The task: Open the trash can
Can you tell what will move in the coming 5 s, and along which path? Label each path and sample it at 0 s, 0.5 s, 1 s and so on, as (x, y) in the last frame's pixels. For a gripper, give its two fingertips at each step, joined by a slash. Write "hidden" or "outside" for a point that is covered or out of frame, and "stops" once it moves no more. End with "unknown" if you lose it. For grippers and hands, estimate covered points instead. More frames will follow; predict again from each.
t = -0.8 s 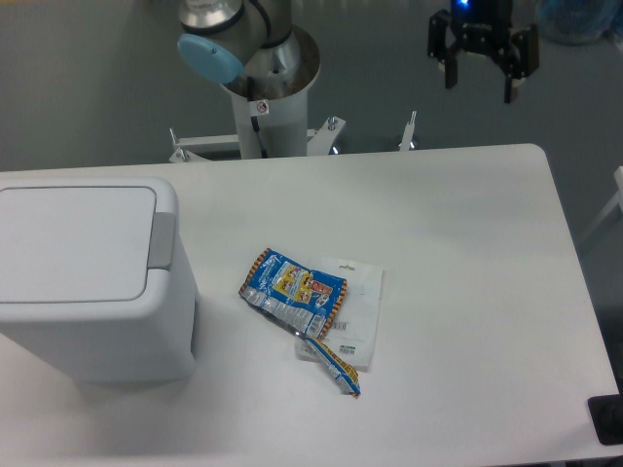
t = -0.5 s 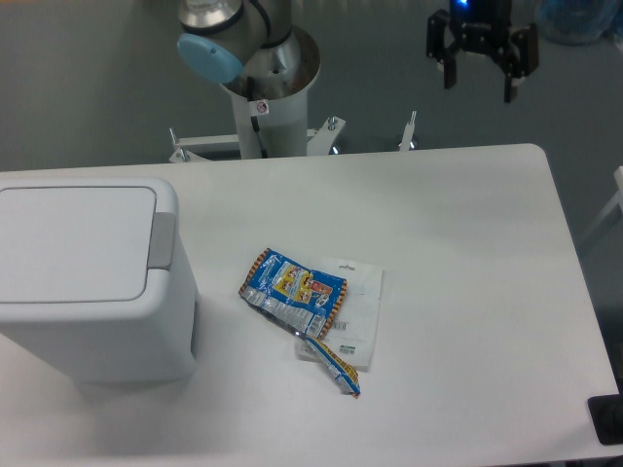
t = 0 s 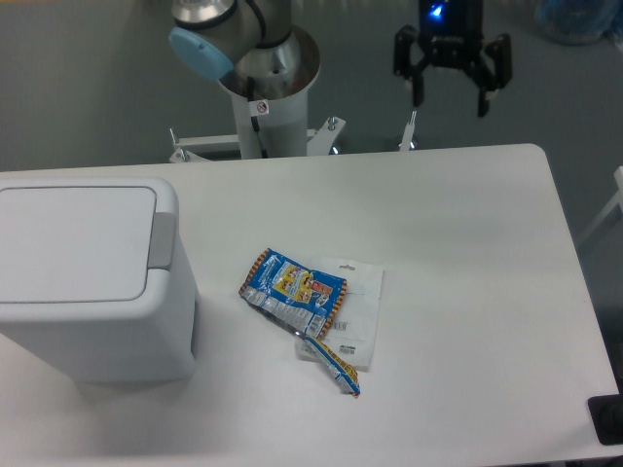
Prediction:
white trash can lid: (74, 243) (74, 243) (74, 243) (74, 243) (74, 243) (74, 243) (74, 243) (74, 243) (74, 243) (42, 226) (4, 206)
gripper: (481, 111)/(421, 103) (430, 149)/(361, 149) (346, 199)/(275, 204) (284, 223)/(209, 225) (255, 239)/(181, 238) (242, 247)/(169, 245) (242, 247)/(169, 245) (242, 246)/(169, 244) (243, 247)/(170, 245) (243, 248)/(171, 247) (243, 239)/(168, 237)

